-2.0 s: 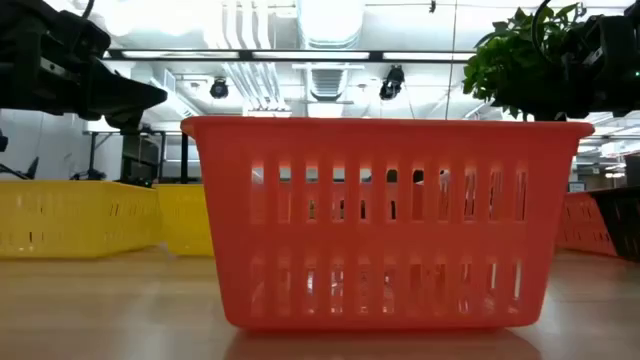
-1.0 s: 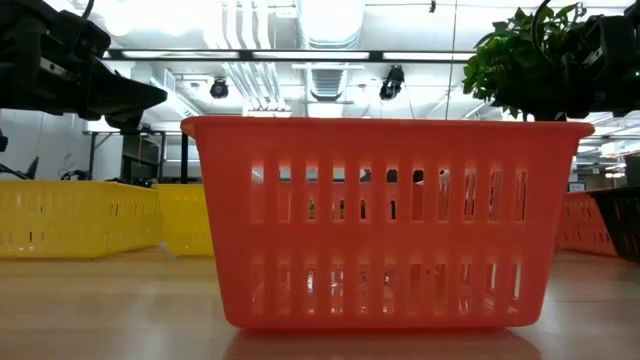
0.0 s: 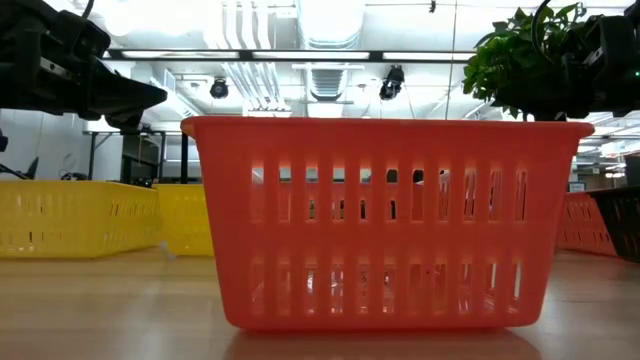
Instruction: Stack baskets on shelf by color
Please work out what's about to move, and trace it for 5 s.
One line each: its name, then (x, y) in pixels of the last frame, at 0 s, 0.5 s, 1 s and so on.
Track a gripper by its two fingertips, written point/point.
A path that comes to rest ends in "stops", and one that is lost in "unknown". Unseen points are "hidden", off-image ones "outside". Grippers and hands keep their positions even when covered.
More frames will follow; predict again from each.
yellow plastic basket: (216, 220) (216, 220) (216, 220) (216, 220) (216, 220) (216, 220) (216, 220) (216, 220) (217, 217) (224, 204) (236, 85)
robot's left gripper: (162, 104)/(162, 104) (162, 104)/(162, 104) (154, 2)/(154, 2) (160, 8)/(160, 8) outside outside stops
robot's right gripper: (486, 109)/(485, 111) (486, 108)/(485, 110) (479, 69)/(478, 71) (449, 46)/(448, 48) outside outside/(339, 0) (258, 36)/(266, 45) (206, 127)/(222, 139) (192, 185)/(205, 188) (198, 165)/(199, 165) (217, 56)/(217, 57)

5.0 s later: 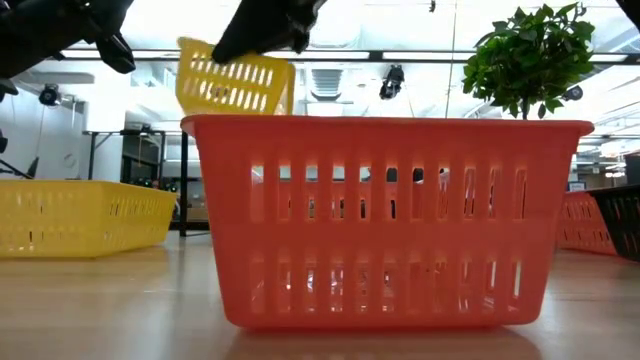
yellow plastic basket: (236, 85) (246, 141) (250, 182) (251, 185) (251, 187) (251, 187) (249, 188) (245, 190) stops
robot's right gripper: (217, 56)/(217, 57) (237, 118)/(237, 118) (245, 161)/(245, 161) (243, 163)/(244, 162) (242, 143)/(249, 140) (308, 147)/(309, 147) (287, 177)/(287, 177) (279, 167)/(279, 167) (292, 162)/(292, 162) (277, 177)/(277, 177) (271, 170)/(271, 170)

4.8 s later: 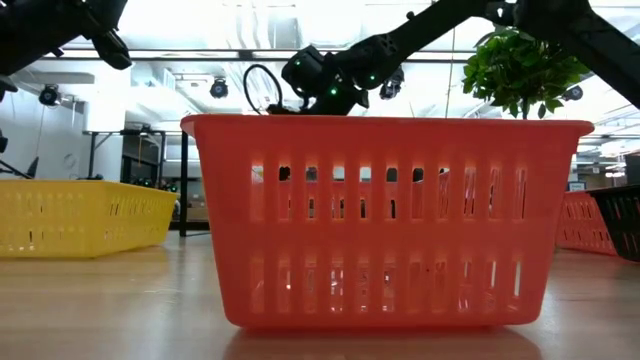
black plastic basket: (354, 218) (354, 218) (354, 218) (354, 218) (354, 218) (354, 218) (354, 218) (354, 218) (354, 218) (346, 200) (334, 169)
robot's left gripper: outside outside outside outside outside (310, 94)/(310, 94) (340, 152)/(340, 152) (360, 169)/(350, 175) (365, 199)/(350, 208) (364, 198)/(362, 200) (364, 131)/(364, 131)
robot's right gripper: (274, 174)/(274, 174) (286, 164)/(286, 164) (304, 118)/(304, 118) (342, 69)/(342, 69) (403, 41)/(403, 41) (440, 24)/(440, 24) (464, 19)/(464, 19) stops

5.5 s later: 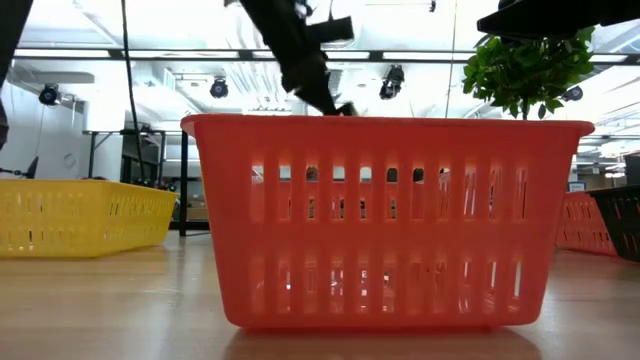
black plastic basket: (321, 138) (316, 168) (311, 185) (308, 190) stops
robot's left gripper: (332, 118)/(332, 118) (322, 154)/(322, 154) (318, 161)/(318, 161) (317, 162)/(318, 163) (316, 113)/(316, 114) outside outside outside outside outside outside
robot's right gripper: (467, 20)/(467, 20) (467, 22)/(467, 22) (467, 22)/(467, 22) (467, 22)/(467, 22) (467, 22)/(467, 22) (435, 17)/(435, 17) (349, 6)/(349, 6) (308, 83)/(308, 83) (317, 159)/(317, 159) (320, 167)/(320, 167) (329, 173)/(329, 173)

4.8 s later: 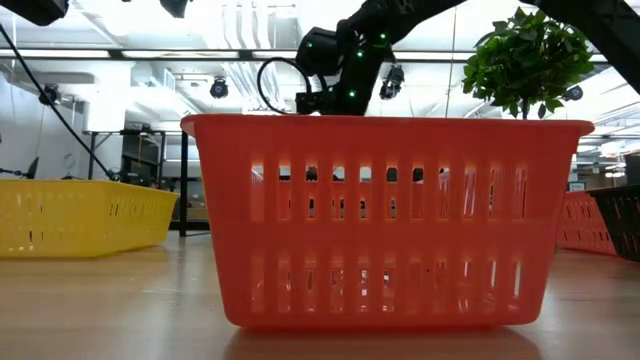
red plastic basket: (386, 222) (386, 222) (386, 222) (386, 222) (386, 222) (384, 221) (375, 217) (373, 220) (371, 210) (357, 153) (338, 66)
robot's right gripper: (322, 170)/(322, 170) (329, 171)/(329, 171) (320, 103)/(320, 103) outside outside (382, 72)/(365, 128) (372, 100)/(361, 143) (374, 28)/(363, 88) (354, 143)/(351, 157) (347, 55)/(346, 56) (340, 33)/(340, 33)

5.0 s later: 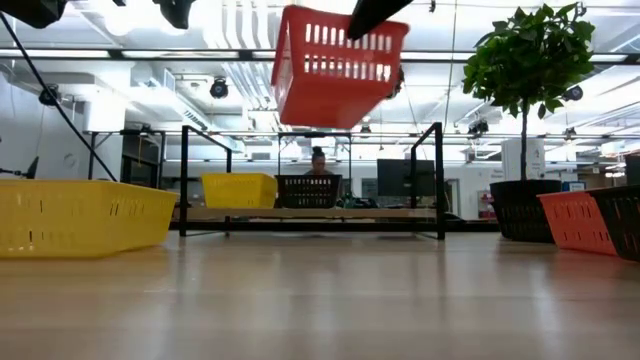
red plastic basket: (338, 66) (339, 104) (358, 144) (371, 141) (384, 167) (382, 171) (383, 181) (385, 191) stops
robot's left gripper: outside outside outside outside outside outside outside outside outside outside (243, 25)/(243, 25)
robot's right gripper: (340, 33)/(340, 33) (340, 82)/(340, 82) (356, 123)/(356, 123) (368, 124)/(368, 124) (380, 150)/(380, 150) (379, 154)/(379, 154) (380, 156)/(380, 155) (374, 143)/(374, 143) (385, 52)/(384, 52) (405, 8)/(405, 8) outside

